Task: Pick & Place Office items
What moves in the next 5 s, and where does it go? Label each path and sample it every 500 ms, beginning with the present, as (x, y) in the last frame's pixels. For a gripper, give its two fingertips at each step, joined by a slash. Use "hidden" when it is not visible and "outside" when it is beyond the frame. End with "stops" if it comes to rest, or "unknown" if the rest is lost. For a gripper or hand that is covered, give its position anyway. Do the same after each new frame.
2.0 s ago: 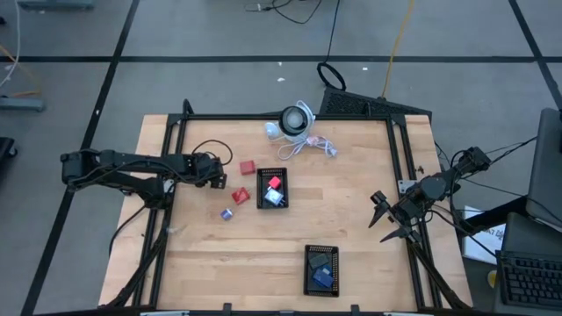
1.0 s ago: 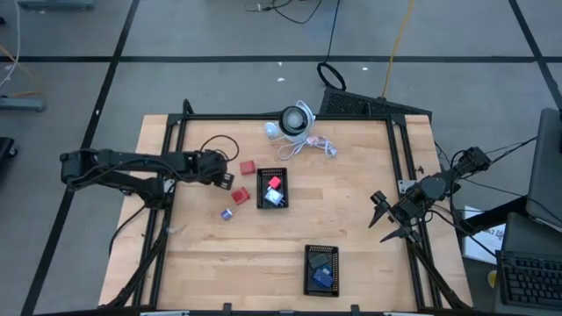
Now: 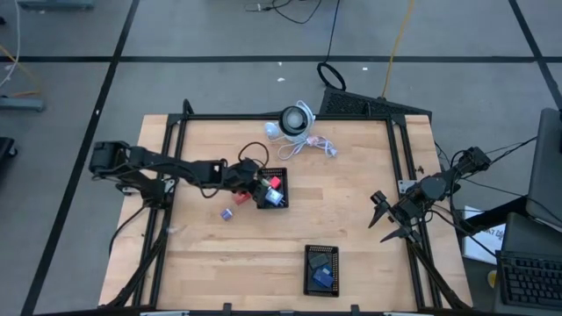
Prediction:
red charger block: hidden hidden hidden hidden (248, 167) (249, 168) (249, 169) (250, 168) (243, 159) (253, 166) (262, 177)
robot's left gripper: (263, 184)/(268, 187) (261, 182)/(268, 188) (261, 177)/(268, 185) (237, 158)/(244, 166) (239, 160)/(246, 169) (245, 159)/(251, 176) (245, 166)/(249, 180) (245, 167)/(249, 177) (240, 156)/(245, 165) (248, 161)/(253, 172) (267, 181)/(270, 193)

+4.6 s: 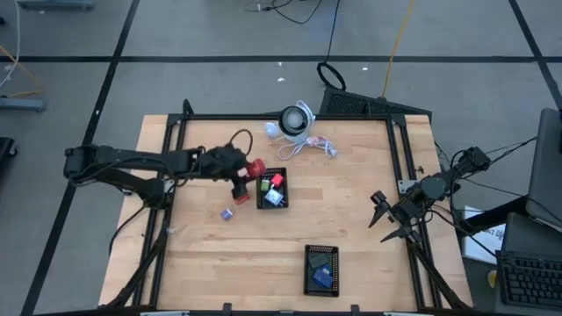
red charger block: (256, 169) (263, 180) (270, 190) stops
robot's left gripper: (253, 165)/(257, 176) (268, 185)/(271, 196) (267, 187)/(271, 198) (268, 187)/(272, 201) (263, 178)/(267, 193) (234, 184)/(240, 195) (231, 190)/(239, 205) (239, 190)/(246, 206) stops

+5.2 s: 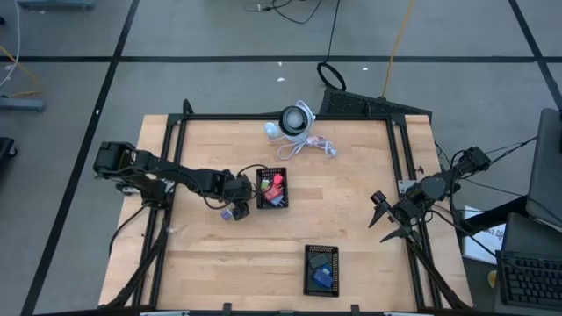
red charger block: hidden hidden hidden (246, 179) (249, 176) (249, 191) (246, 220) (239, 245) (238, 249) (252, 195) (244, 166)
robot's left gripper: (239, 188)/(247, 204) (239, 186)/(247, 202) (242, 187)/(246, 197) (244, 178)/(247, 188) (245, 168)/(250, 179) (252, 170)/(256, 182) (270, 196)/(266, 208) (238, 248)/(221, 260) (244, 250)/(230, 264) (256, 184)/(260, 197) (236, 157)/(242, 166)

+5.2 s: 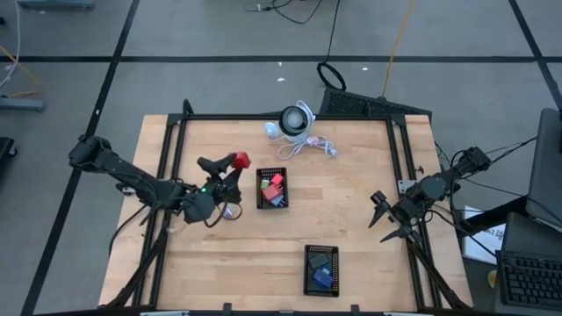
red charger block: (241, 161) (260, 176) (271, 182) (273, 179) (271, 182) (268, 184) stops
robot's left gripper: (236, 155)/(242, 164) (259, 171)/(263, 183) (268, 175)/(271, 187) (269, 172)/(273, 184) (267, 176)/(271, 188) (266, 175)/(271, 188) (249, 183)/(254, 195) (222, 204)/(230, 214) (217, 207)/(229, 220) (218, 209)/(228, 220) (225, 212)/(232, 220)

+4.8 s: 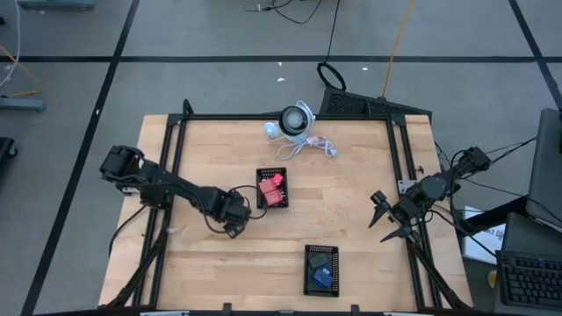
robot's left gripper: (224, 210)/(233, 221) (227, 213)/(231, 219) (266, 188)/(268, 196) (280, 168)/(283, 175) (279, 169)/(282, 178) (274, 161)/(277, 174) (237, 159)/(239, 171) (222, 170)/(222, 180) (209, 167)/(208, 176) (219, 174)/(218, 186) (222, 178)/(221, 189)

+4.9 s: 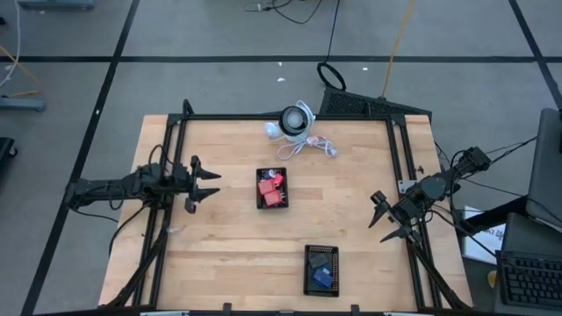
robot's right gripper: (381, 241)/(370, 229) (381, 241)/(370, 229) (376, 236)/(367, 222) (362, 213)/(358, 199) (367, 223)/(361, 209) stops

